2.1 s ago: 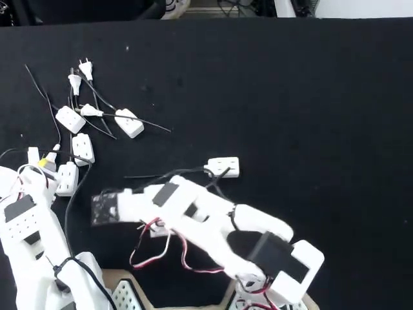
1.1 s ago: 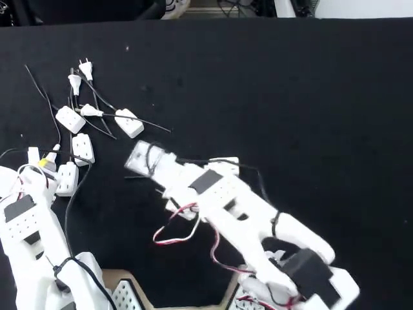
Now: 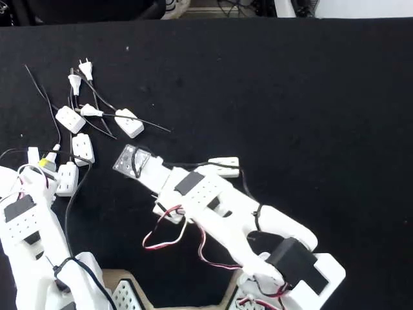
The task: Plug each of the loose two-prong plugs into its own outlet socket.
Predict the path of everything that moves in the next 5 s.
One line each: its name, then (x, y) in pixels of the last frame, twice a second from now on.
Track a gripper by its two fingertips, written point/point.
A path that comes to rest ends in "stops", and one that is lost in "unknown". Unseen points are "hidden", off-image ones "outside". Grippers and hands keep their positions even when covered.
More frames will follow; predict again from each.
white two-prong plug with black cord: (166, 200) (165, 202) (165, 201) (166, 197) (164, 199) (159, 212) (160, 213) (161, 212) (161, 212) hidden hidden
right gripper: (162, 205)/(168, 194) (161, 207)/(168, 197) (161, 207)/(168, 196) (162, 202)/(169, 192) (160, 205)/(167, 194) (156, 217)/(162, 207) (157, 218)/(163, 208) (158, 217)/(164, 206) (158, 217)/(164, 207) (157, 222)/(162, 211) (158, 224)/(163, 214)

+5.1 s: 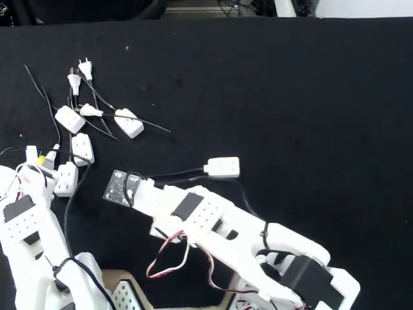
white two-prong plug with black cord: hidden hidden (160, 207) (157, 214) (159, 215) (160, 213) (161, 212) hidden hidden hidden hidden
right gripper: (159, 225)/(164, 214) (158, 219)/(164, 209) (157, 212)/(163, 202) (154, 220)/(159, 209) (156, 221)/(161, 211) (158, 218)/(163, 208) (158, 217)/(164, 207) (156, 218)/(162, 208) (153, 220)/(159, 210) stops

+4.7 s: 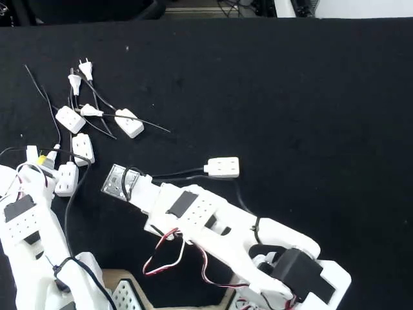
white two-prong plug with black cord: hidden hidden hidden hidden hidden hidden (169, 180) (160, 182) (154, 187) (156, 186) (157, 185)
left gripper: (32, 148)/(43, 154) (32, 148)/(43, 154) (32, 148)/(43, 154) (32, 148)/(43, 154) (32, 148)/(43, 154) (60, 148)/(78, 150) (106, 147)/(136, 145) (111, 151)/(145, 146) (118, 156)/(151, 152) (121, 158)/(154, 156) (121, 158)/(154, 157)
right gripper: (154, 222)/(159, 211) (154, 223)/(160, 212) (155, 223)/(161, 213) (156, 225)/(162, 215) (157, 226)/(162, 216) (159, 212)/(166, 202) (163, 188)/(172, 180) (155, 185)/(164, 177) (150, 191)/(159, 183) (151, 189)/(160, 181) (152, 188)/(161, 180)

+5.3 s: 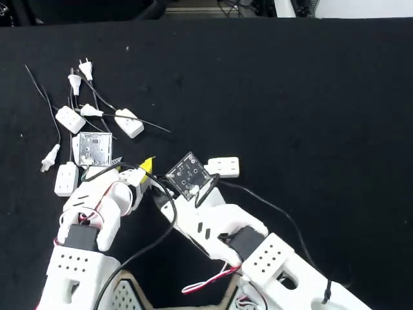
white two-prong plug with black cord: (157, 185) (157, 185) (157, 185) (157, 185) (158, 184) (158, 184) (173, 175) (198, 161) hidden hidden hidden
left gripper: (121, 158)/(154, 157) (121, 158)/(154, 157) (121, 158)/(154, 157) (121, 158)/(154, 157) (121, 158)/(154, 157) (121, 159)/(154, 157) (115, 158)/(148, 155) (105, 157)/(138, 152) (103, 159)/(136, 154) (106, 164)/(139, 160) (113, 173)/(145, 173)
right gripper: (152, 188)/(161, 180) (152, 188)/(161, 179) (152, 187)/(161, 178) (152, 187)/(161, 178) (153, 187)/(162, 178) (153, 187)/(162, 178) (167, 175)/(178, 169) (192, 156)/(204, 155) (208, 145)/(221, 145) (220, 140)/(232, 139) (226, 144)/(238, 142)

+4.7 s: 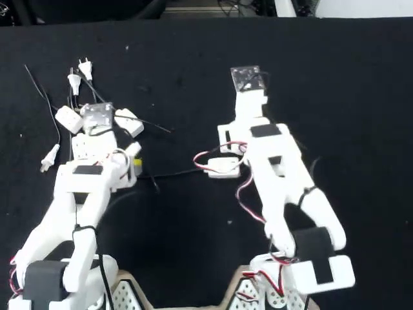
white outlet socket with black cord: (223, 167) (222, 172) (221, 175) (221, 176) (220, 183) (218, 193) (217, 194) (217, 194) (217, 191) (218, 186) (218, 184)
left gripper: (107, 165)/(141, 162) (116, 177)/(148, 180) (121, 181)/(150, 187) (125, 165)/(156, 164) (125, 164)/(156, 162) (119, 171)/(149, 172) (105, 166)/(135, 164) (106, 165)/(135, 163) (110, 167)/(139, 166) (116, 170)/(145, 172) (117, 171)/(146, 173)
right gripper: (225, 138)/(237, 136) (227, 148)/(238, 146) (223, 154)/(234, 151) (220, 154)/(232, 150) (220, 153)/(231, 149) (220, 154)/(231, 150) (222, 165)/(234, 160) (221, 190)/(232, 184) (222, 201)/(232, 194) (226, 193)/(237, 187) (228, 189)/(239, 182)

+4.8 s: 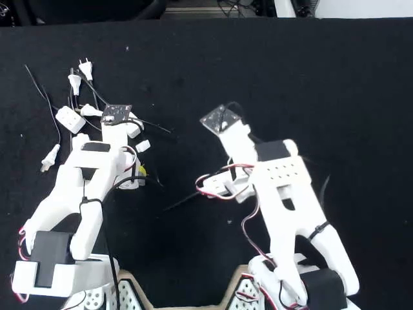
right gripper: (230, 189)/(240, 183) (226, 188)/(237, 181) (223, 186)/(234, 180) (219, 184)/(230, 178) (220, 183)/(231, 177) (218, 182)/(229, 176) (218, 186)/(229, 180) (218, 189)/(229, 184) (219, 193)/(230, 188) (220, 195)/(231, 189) (231, 194)/(242, 189)

